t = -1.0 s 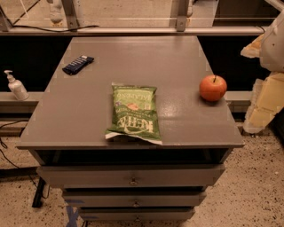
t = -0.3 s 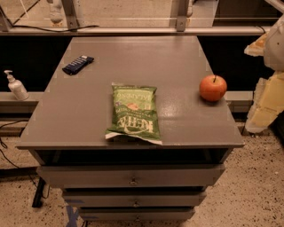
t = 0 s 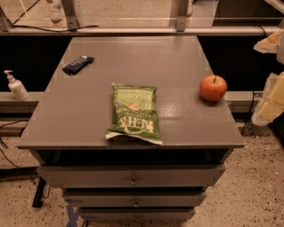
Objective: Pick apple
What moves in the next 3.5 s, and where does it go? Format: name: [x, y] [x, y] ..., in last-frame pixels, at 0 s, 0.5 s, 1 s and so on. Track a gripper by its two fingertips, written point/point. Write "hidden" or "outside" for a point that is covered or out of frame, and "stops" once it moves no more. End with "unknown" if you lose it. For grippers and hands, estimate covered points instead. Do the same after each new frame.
red apple: [213, 88] [213, 88] [213, 88] [213, 88] [212, 86] [212, 83] [211, 80] [220, 67]
robot gripper: [255, 47]/[256, 121] [253, 43]/[251, 104] [244, 45]/[240, 93] [232, 54]/[227, 96] [224, 61]/[219, 96] [219, 67]/[213, 94] [214, 72]/[207, 93] [224, 60]/[216, 81]

